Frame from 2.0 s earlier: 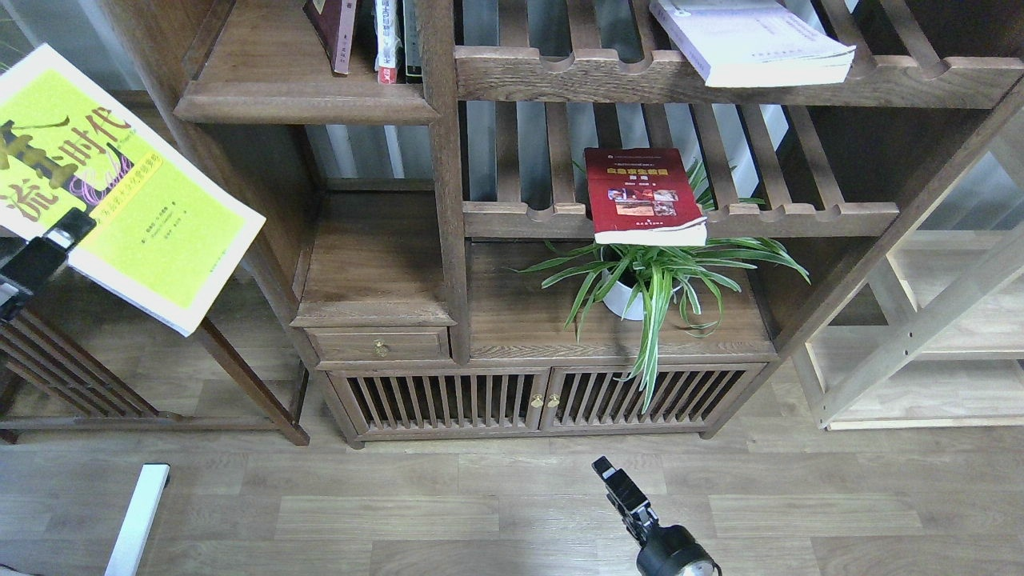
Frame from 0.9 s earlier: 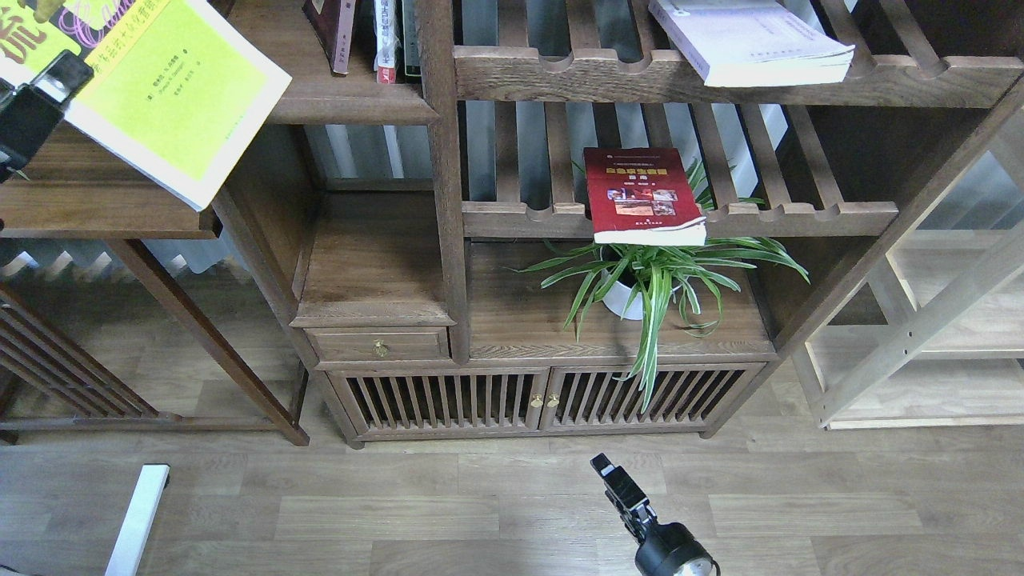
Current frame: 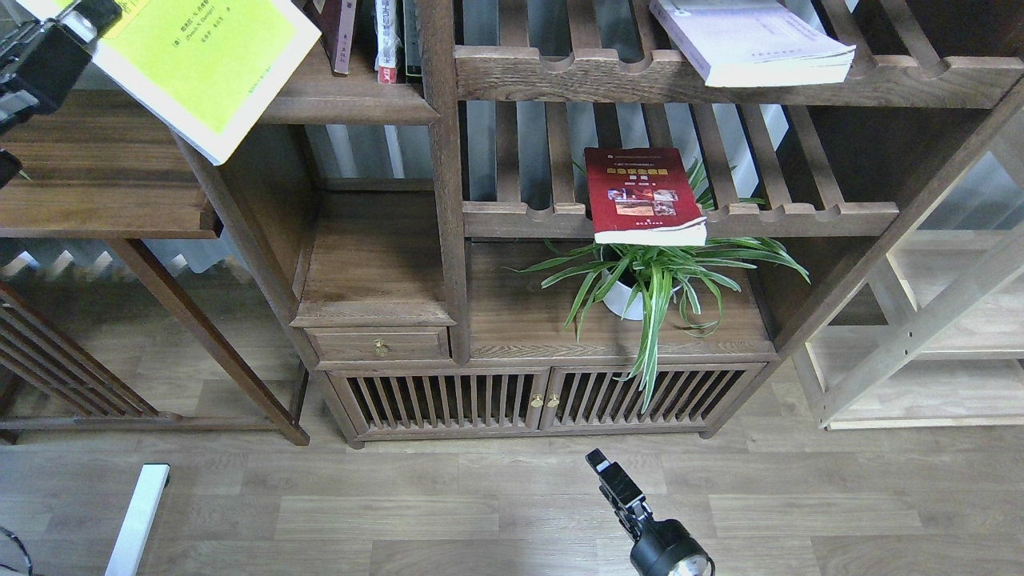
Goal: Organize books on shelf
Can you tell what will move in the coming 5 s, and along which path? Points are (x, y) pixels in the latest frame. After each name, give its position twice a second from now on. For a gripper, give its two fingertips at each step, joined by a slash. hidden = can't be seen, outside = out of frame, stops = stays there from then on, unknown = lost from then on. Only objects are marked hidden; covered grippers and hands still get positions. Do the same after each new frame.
yellow-green book: (152, 0) (147, 0) (165, 0) (192, 0) (224, 0) (243, 0) (217, 0) (235, 0) (252, 0) (251, 1) (259, 2)
robot's left gripper: (122, 2)/(122, 2) outside outside outside outside outside outside outside outside outside outside
robot's right gripper: (624, 457)/(582, 487) (624, 457)/(582, 487) (619, 459)/(575, 489) (626, 475)/(575, 511) (629, 493)/(578, 528) (631, 506)/(579, 542) (630, 511)/(579, 548) (632, 526)/(580, 563) (636, 550)/outside (640, 563)/outside (641, 567)/outside

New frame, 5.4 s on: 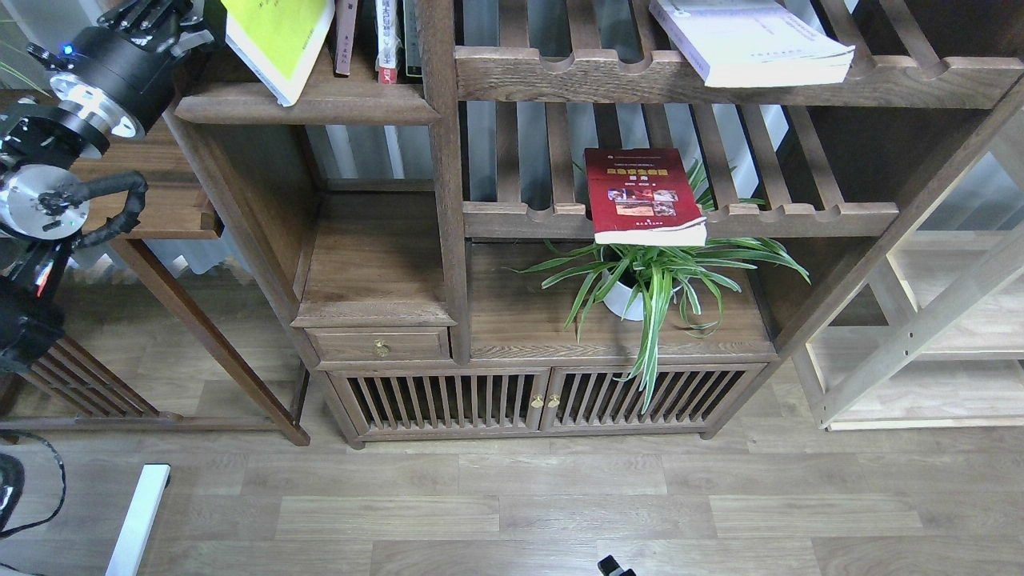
yellow-green book: (266, 3) (293, 8) (291, 9) (279, 20) (274, 28) stops
robot's left gripper: outside outside/(281, 18) outside outside outside outside outside outside (94, 53)/(217, 102) (122, 97)/(237, 131) (182, 145)/(282, 180)
robot's right gripper: (643, 570)/outside (643, 570)/outside (642, 573)/outside (642, 574)/outside (643, 569)/outside (641, 568)/outside (642, 562)/outside (621, 534)/(569, 572) (625, 503)/(572, 538) (697, 502)/(651, 546) (612, 352)/(552, 382)

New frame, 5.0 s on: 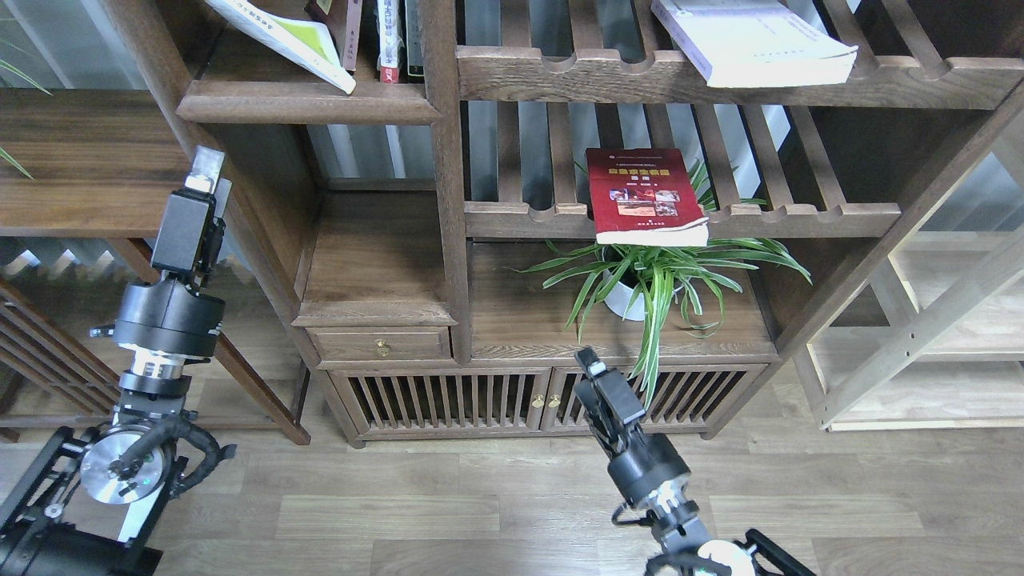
robot's left gripper: (183, 146)/(283, 180) (194, 171)/(291, 202) (227, 217)/(316, 248) (198, 227)/(288, 256) (167, 279)/(254, 303) (165, 286)/(252, 309) (163, 286)/(251, 308) (164, 285)/(251, 307) (157, 283)/(246, 305) stops
robot's right gripper: (612, 350)/(552, 379) (614, 333)/(553, 361) (683, 284)/(618, 299) (722, 264)/(655, 272) (675, 275)/(611, 288) (676, 258)/(613, 268) (680, 243)/(618, 254) (669, 230)/(607, 242) (667, 232)/(615, 242) (665, 230)/(626, 237) (658, 233)/(640, 236)

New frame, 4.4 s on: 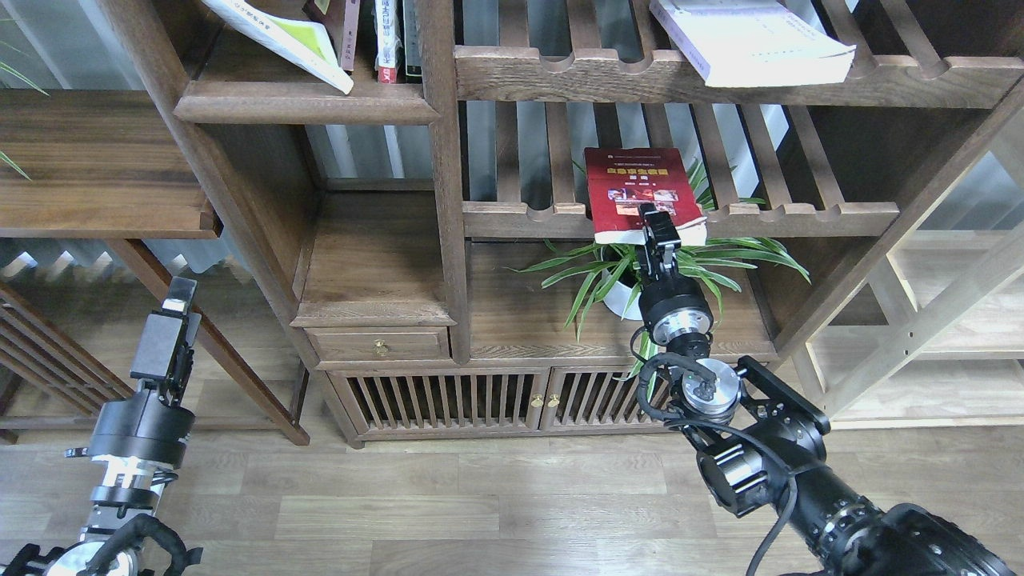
red book: (643, 194) (643, 194) (629, 200) (627, 202) (627, 203) (627, 203) (618, 204) (597, 235) (558, 307) (519, 346) (501, 358)
robot's left gripper: (157, 283)/(246, 305) (156, 288)/(244, 310) (157, 280)/(246, 302) (164, 263)/(253, 287) (176, 273)/(263, 298) (160, 285)/(248, 308) (158, 290)/(246, 313) (168, 290)/(254, 314) (263, 321)/(333, 360) (287, 334)/(353, 375) (326, 325)/(390, 366)
robot's right gripper: (665, 230)/(624, 238) (658, 233)/(640, 236) (638, 237)/(622, 240) (629, 248)/(613, 251) (645, 242)/(604, 250) (649, 236)/(626, 241) (634, 237)/(631, 238) (610, 274)/(608, 274) (573, 354)/(571, 355) (527, 386)/(525, 388) (524, 386)/(522, 388)

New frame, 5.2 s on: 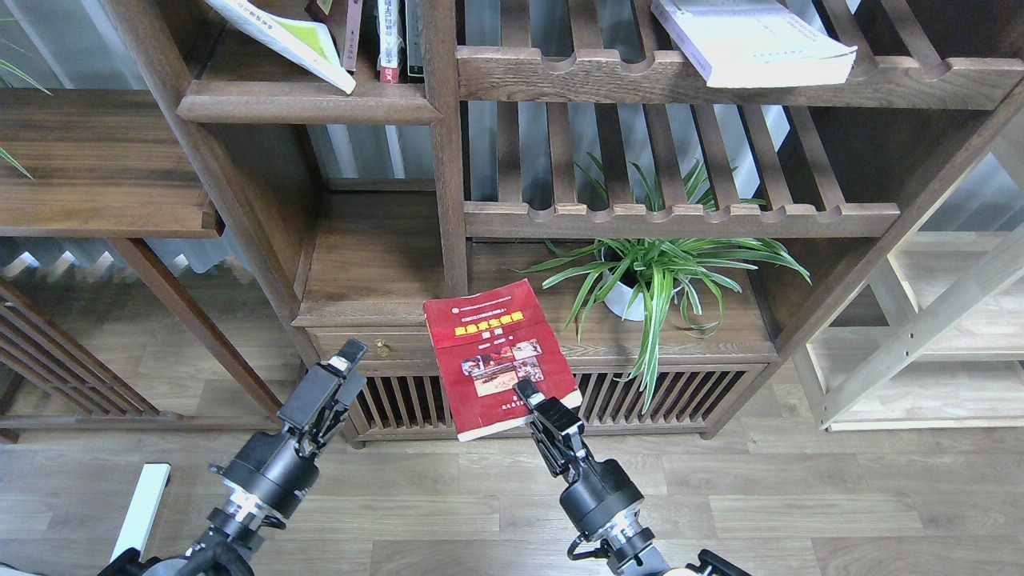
red book: (501, 358) (459, 368) (451, 368) (450, 368) (450, 368) (446, 366) (437, 378) (418, 387) (397, 375) (368, 371) (322, 327)
robot's left gripper: (342, 341)/(405, 383) (338, 355)/(398, 395) (360, 359)/(418, 399) (404, 344)/(456, 378) (425, 354)/(442, 365) (426, 360)/(437, 368) (421, 384)/(424, 386) (408, 402)/(410, 403) (398, 389)/(398, 389) (365, 388)/(365, 388) (327, 347)/(327, 347)
robot's right gripper: (522, 387)/(519, 389) (487, 395)/(485, 397) (478, 395)/(475, 397) (478, 396)/(475, 398) (478, 395)/(475, 397) (477, 395)/(475, 397) (481, 392)/(478, 394) (494, 380)/(471, 397) (540, 375)/(499, 402) (574, 376)/(528, 403) (621, 381)/(567, 411)

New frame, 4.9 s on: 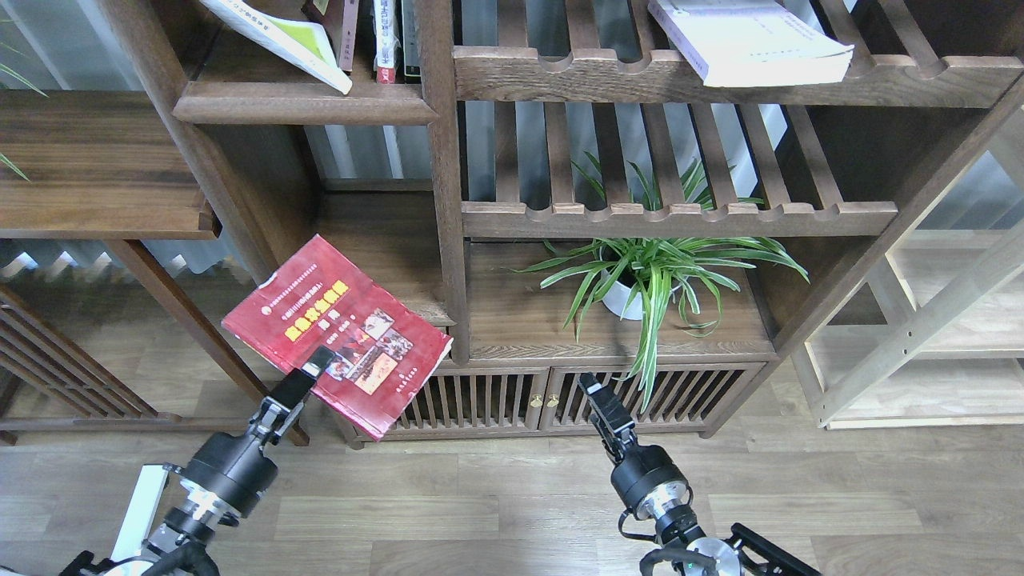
red book: (336, 334) (258, 291) (183, 223) (128, 142) (160, 73) (135, 48) (132, 48) (140, 119) (93, 135) (96, 70) (109, 0)
robot's left gripper: (336, 354)/(336, 354) (256, 313)/(256, 314) (150, 268)/(151, 268) (135, 175)/(135, 175) (174, 102)/(176, 104) (138, 74)/(142, 76) (144, 80)/(147, 81) (160, 158)/(165, 160) (87, 170)/(92, 173) (97, 95)/(103, 100) outside
robot's right gripper: (620, 384)/(566, 414) (620, 384)/(566, 414) (620, 400)/(566, 430) (618, 410)/(565, 441) (623, 416)/(569, 446) (623, 422)/(569, 452) (623, 423)/(569, 454) (624, 425)/(570, 456) (624, 429)/(570, 460) stops

